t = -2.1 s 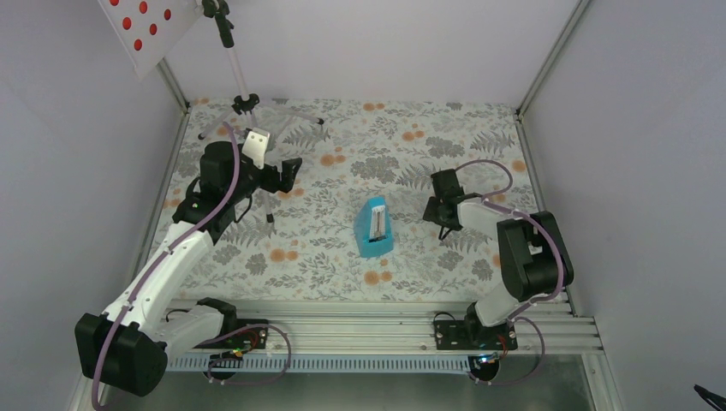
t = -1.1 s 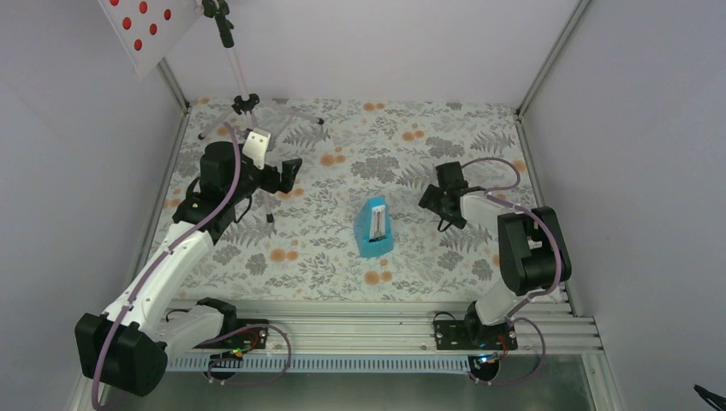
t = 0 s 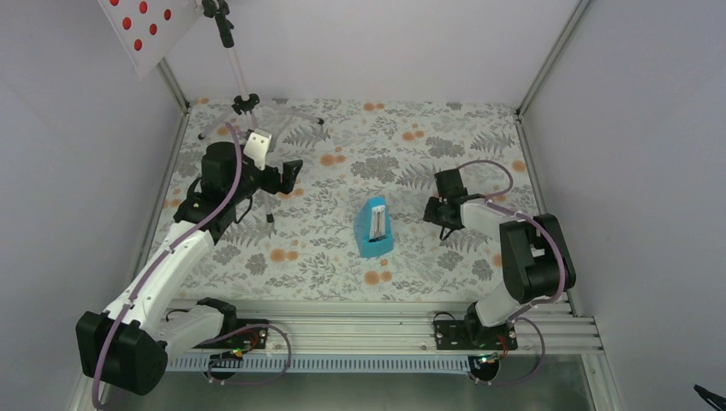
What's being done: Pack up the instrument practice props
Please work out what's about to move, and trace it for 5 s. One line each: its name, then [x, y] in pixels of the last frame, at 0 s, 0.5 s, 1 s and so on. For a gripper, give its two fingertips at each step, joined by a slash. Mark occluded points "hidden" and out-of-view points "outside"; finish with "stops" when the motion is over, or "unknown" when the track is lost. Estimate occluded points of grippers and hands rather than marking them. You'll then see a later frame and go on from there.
clear plastic metronome cover: [428, 210] [425, 202] [427, 195] [401, 187] [351, 253] [356, 279] [356, 285] stops
robot's left gripper: [267, 148]/[301, 162] [269, 149]/[302, 163] [269, 149]/[302, 163] [265, 148]/[299, 162] [275, 162]/[300, 180] [319, 231]/[323, 250] [337, 272]/[339, 284] [340, 274]/[341, 286] [341, 279]/[341, 285] [342, 284]/[342, 291] [345, 296]/[345, 297]
robot's right gripper: [428, 213]/[444, 218] [429, 204]/[446, 210] [428, 202]/[444, 207] [386, 176]/[400, 176] [348, 255]/[358, 250] [356, 280]/[365, 276] [358, 287]/[366, 283] stops

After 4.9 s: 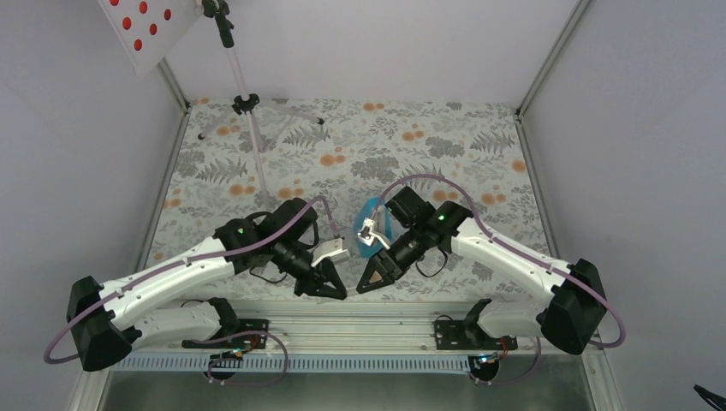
clear plastic metronome cover: [356, 291] [361, 292] [368, 244] [370, 219] [372, 220] [372, 220] [374, 222] [378, 228] stops
robot's left gripper: [345, 295]/[345, 296] [346, 299]/[346, 300] [360, 252]/[360, 252] [363, 224]/[363, 224] [366, 224]/[366, 225] [366, 224]/[366, 225] [367, 223]/[367, 227] [330, 179]/[348, 200] [276, 158]/[310, 168] [256, 157]/[293, 169] [257, 160]/[293, 172]
robot's right gripper: [359, 290]/[365, 286] [359, 266]/[374, 258] [385, 213]/[396, 200] [382, 208]/[385, 191] [361, 208]/[365, 197] [362, 206]/[366, 196] [367, 207]/[371, 196] [373, 220]/[384, 209] [369, 230]/[386, 218] [373, 226]/[392, 218] [370, 224]/[390, 218]

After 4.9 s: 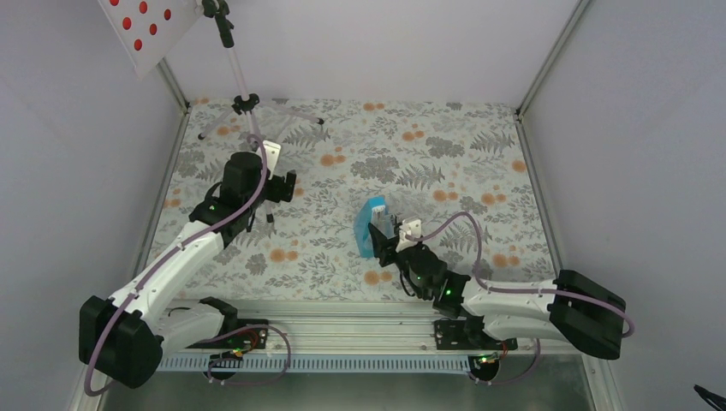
robot's left gripper: [257, 160]/[293, 172] [257, 160]/[294, 172] [257, 160]/[294, 172] [258, 160]/[295, 172] [258, 160]/[295, 172] [259, 160]/[295, 173] [259, 160]/[296, 173] [259, 160]/[296, 173] [287, 159]/[319, 181] [368, 181]/[383, 214] [376, 198]/[384, 222]
robot's right gripper: [371, 224]/[390, 217] [370, 223]/[389, 217] [367, 224]/[387, 217] [370, 223]/[390, 217] [369, 223]/[389, 217] [367, 221]/[388, 216] [366, 220]/[386, 215] [365, 223]/[401, 213] [392, 209]/[428, 196] [427, 178]/[459, 181] [417, 198]/[444, 198]

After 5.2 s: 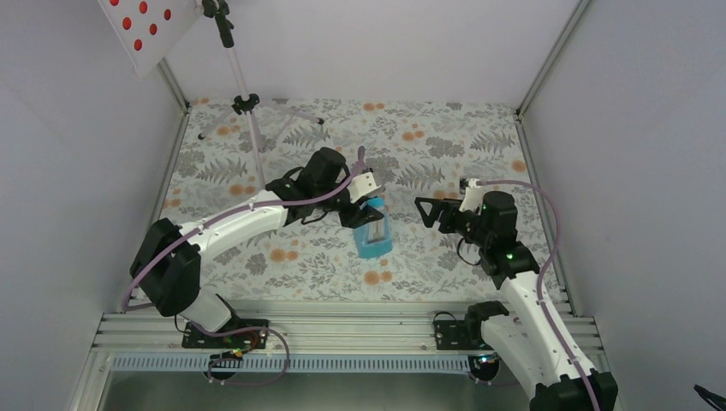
blue metronome: [372, 228] [371, 227] [370, 225] [370, 222] [370, 221] [370, 220] [369, 214] [368, 210] stops
clear plastic metronome cover: [375, 225] [376, 224] [379, 221] [382, 217] [383, 216] [383, 215] [383, 208] [382, 203] stops
robot's left gripper: [377, 199]/[383, 217] [376, 198]/[383, 212] [366, 191]/[382, 197] [363, 200]/[400, 210] [302, 139]/[340, 148] [263, 149]/[301, 161] [259, 145]/[298, 158] [348, 161]/[367, 189] [371, 173]/[382, 200] [375, 183]/[380, 199] [376, 183]/[380, 200]
robot's right gripper: [417, 200]/[443, 201] [418, 200]/[444, 200] [418, 207]/[444, 208] [408, 227]/[431, 231] [387, 248]/[405, 248] [381, 247]/[403, 246] [383, 225]/[409, 222] [375, 234]/[401, 222] [370, 239]/[397, 225] stops

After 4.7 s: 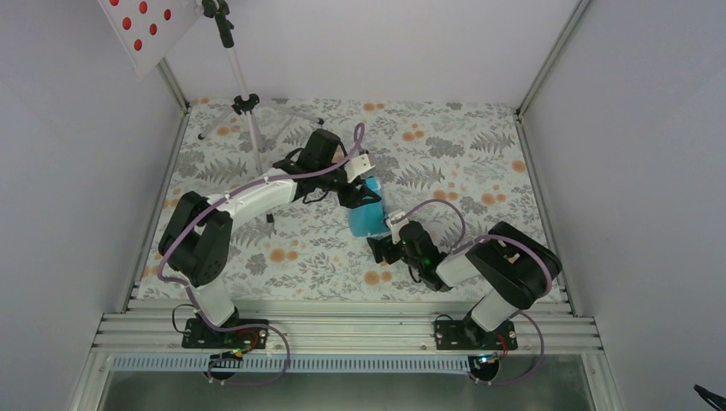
blue metronome: [368, 209] [366, 208] [366, 206] [367, 208] [368, 208] [370, 208] [402, 187] [426, 166] stops
clear plastic metronome cover: [381, 201] [380, 200] [380, 198] [381, 200] [381, 200] [382, 200] [414, 179] [437, 159] stops
music stand with red sheet music: [216, 82] [216, 82] [216, 82] [216, 82] [216, 82] [216, 82] [216, 82] [216, 82] [218, 83] [233, 89] [304, 114]
robot's left gripper: [375, 183]/[380, 199] [376, 183]/[380, 199] [375, 181]/[379, 197] [373, 179]/[381, 204] [307, 139]/[335, 164] [239, 171]/[274, 175] [224, 179]/[256, 174] [236, 162]/[259, 155] [254, 141]/[260, 140] [276, 147]/[280, 147] [342, 186]/[346, 185]
robot's right gripper: [368, 239]/[396, 225] [366, 235]/[394, 221] [374, 231]/[390, 224] [371, 231]/[399, 219] [377, 206]/[409, 195] [358, 190]/[391, 179] [396, 171]/[420, 169] [421, 145]/[453, 147] [418, 129]/[451, 127] [419, 140]/[452, 135] [401, 159]/[432, 151]

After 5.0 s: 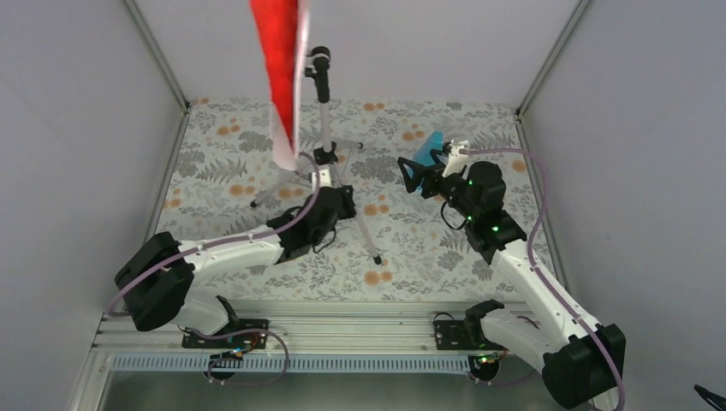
clear plastic metronome cover: [438, 158] [438, 158] hidden hidden hidden hidden hidden hidden hidden hidden [446, 141]
music stand with red sheet music: [309, 116] [338, 123] [338, 123] [338, 123] [346, 123] [368, 125] [380, 123] [369, 118] [359, 114] [353, 104] [347, 93]
robot's left gripper: [347, 188]/[351, 188] [363, 195]/[387, 191] [303, 167]/[333, 163] [242, 147]/[273, 144] [260, 156]/[287, 164] [317, 197]/[331, 214] [353, 203]/[363, 216] [365, 210]/[366, 212] [348, 193]/[351, 195] [358, 173]/[361, 173] [354, 165]/[358, 164]
robot's right gripper: [399, 160]/[430, 152] [388, 153]/[418, 142] [355, 134]/[384, 119] [329, 105]/[355, 90] [328, 106]/[334, 101] [350, 129]/[353, 122] [353, 143]/[355, 135] [355, 147]/[357, 137] [365, 168]/[382, 135] [392, 163]/[422, 146] [405, 167]/[438, 155]

